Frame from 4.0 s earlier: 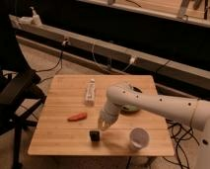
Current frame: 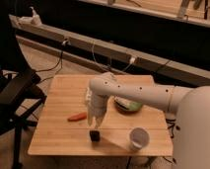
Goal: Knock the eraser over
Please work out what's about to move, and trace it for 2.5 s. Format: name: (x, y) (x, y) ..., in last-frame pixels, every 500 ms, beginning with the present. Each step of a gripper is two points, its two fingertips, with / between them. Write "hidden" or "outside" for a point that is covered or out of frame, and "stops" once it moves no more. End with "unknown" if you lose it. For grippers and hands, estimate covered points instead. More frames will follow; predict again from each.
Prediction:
black eraser: (95, 136) (95, 136) (95, 136) (95, 136) (95, 140) (94, 145)
robot's right gripper: (99, 128)/(88, 123) (98, 129)/(88, 124) (98, 127)/(87, 122) (97, 126)/(95, 125) (98, 133)/(97, 132) (101, 139)/(94, 136)

